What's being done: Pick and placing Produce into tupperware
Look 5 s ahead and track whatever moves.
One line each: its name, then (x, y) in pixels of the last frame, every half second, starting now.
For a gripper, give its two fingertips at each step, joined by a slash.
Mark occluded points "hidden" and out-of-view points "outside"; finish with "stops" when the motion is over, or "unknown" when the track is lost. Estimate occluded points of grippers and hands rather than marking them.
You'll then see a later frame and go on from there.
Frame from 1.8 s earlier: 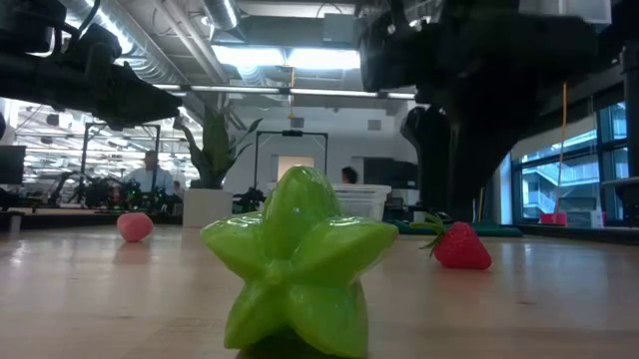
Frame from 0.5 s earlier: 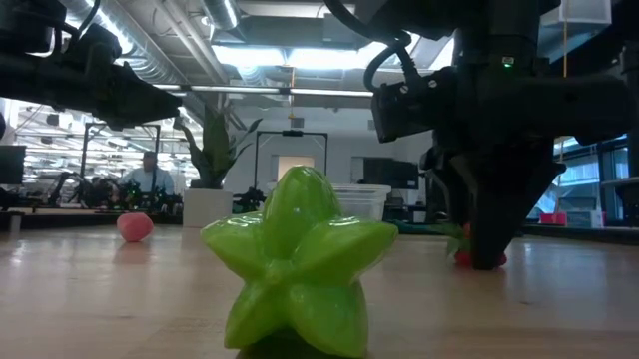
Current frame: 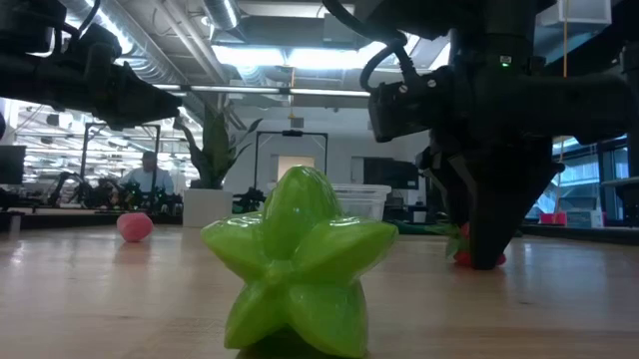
red strawberry with green leaves: (476, 246) (366, 121) hidden (343, 175) hidden hidden hidden hidden hidden hidden hidden
robot's left gripper: (179, 112)/(181, 104) (179, 112)/(181, 104) (179, 112)/(181, 104) (179, 112)/(181, 104) (179, 112)/(181, 104) (179, 113)/(181, 104) (179, 113)/(181, 103) (182, 91)/(181, 66) (182, 54)/(173, 24) (191, 81)/(174, 58) (158, 161)/(126, 146)
robot's right gripper: (484, 272)/(466, 265) (371, 136)/(363, 140) (307, 64)/(312, 69) (332, 170)/(338, 172) (339, 194)/(343, 195) (331, 191)/(337, 193) (323, 127)/(330, 136) (401, 38)/(408, 53) (415, 24)/(420, 49) (417, 32)/(423, 57) (421, 39)/(426, 62)

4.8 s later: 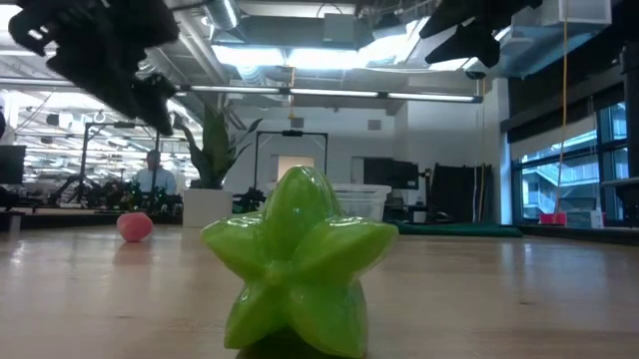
pink toy fruit: (135, 226) (135, 226) (135, 226) (135, 226) (136, 225) (225, 144) (291, 102) hidden hidden hidden hidden
robot's left gripper: (171, 136)/(139, 120) (148, 204)/(118, 201) (148, 233)/(122, 236) (142, 241)/(124, 245) (140, 242)/(129, 244) (215, 179)/(210, 175) (312, 82)/(317, 78) (322, 173)/(328, 172) (322, 204)/(330, 203) (329, 175)/(341, 173) (279, 10)/outside
robot's right gripper: (420, 38)/(426, 61) (422, 39)/(426, 62) (428, 49)/(432, 69) (429, 49)/(432, 70) (429, 49)/(432, 70) (429, 49)/(432, 70) (428, 49)/(432, 69) (428, 49)/(432, 69) (428, 49)/(432, 69) (429, 50)/(432, 70) (432, 54)/(435, 73)

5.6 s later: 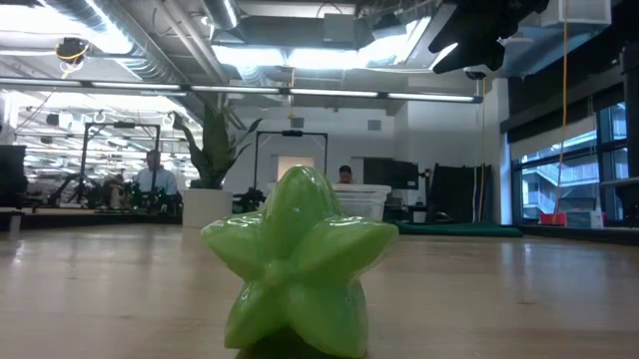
red strawberry: hidden hidden hidden hidden hidden hidden hidden hidden (243, 94) (294, 101) hidden
robot's left gripper: outside (27, 45)/outside outside outside outside outside outside outside (152, 157)/(126, 156) (313, 94)/(318, 94) (326, 171)/(332, 169)

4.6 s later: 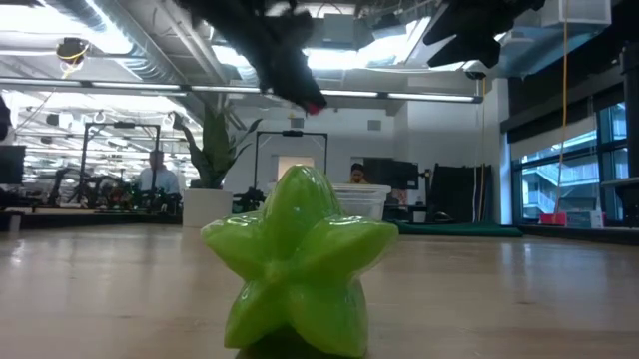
red strawberry: (312, 104) hidden (329, 176) hidden hidden hidden hidden hidden hidden hidden hidden
robot's left gripper: (319, 107)/(325, 105) (324, 183)/(331, 182) (331, 177)/(339, 175) (349, 125)/(359, 119) outside outside outside outside outside (258, 128)/(349, 9) (290, 121)/(323, 4)
robot's right gripper: (425, 44)/(429, 65) (425, 44)/(428, 65) (426, 45)/(429, 66) (426, 46)/(430, 67) (428, 46)/(431, 66) (424, 40)/(427, 61) (423, 39)/(428, 62) (424, 36)/(429, 61) (456, 55)/(447, 75) (471, 67)/(458, 84) (471, 67)/(458, 84)

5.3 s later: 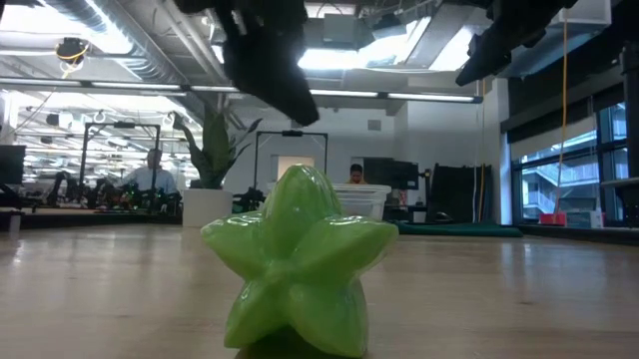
green star fruit: (299, 263) (299, 263) (299, 263) (299, 263) (299, 263) (299, 263) (299, 263) (299, 263) (299, 263) (302, 255) (305, 247)
robot's left gripper: (315, 120)/(300, 32) (345, 72)/(198, 87) (378, 101)/(227, 155) (377, 117)/(212, 177) (396, 102)/(218, 157) (382, 150)/(196, 213) (401, 170)/(213, 245) (427, 204)/(215, 292) (411, 240)/(199, 308) (400, 245)/(219, 306) (383, 253)/(246, 298)

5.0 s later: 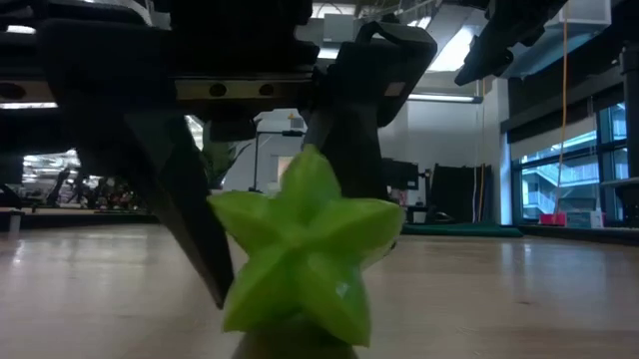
green star fruit: (305, 247) (355, 181) (405, 115) (377, 121) (348, 126) (339, 150) (335, 177) (330, 204) (328, 213) stops
robot's left gripper: (383, 253)/(246, 298) (391, 250)/(292, 290) (411, 129)/(395, 129) (367, 63)/(382, 50) (335, 123)/(351, 116) (332, 195)/(347, 195) (330, 196)/(346, 197) (330, 196)/(346, 197) (332, 160)/(352, 156) outside (200, 18)/outside
robot's right gripper: (467, 65)/(457, 84) (467, 65)/(457, 84) (467, 65)/(457, 84) (464, 62)/(458, 84) (463, 62)/(457, 84) (461, 60)/(455, 82) (461, 60)/(454, 82) (461, 60)/(454, 81) (458, 55)/(451, 77) outside (493, 2)/(484, 23)

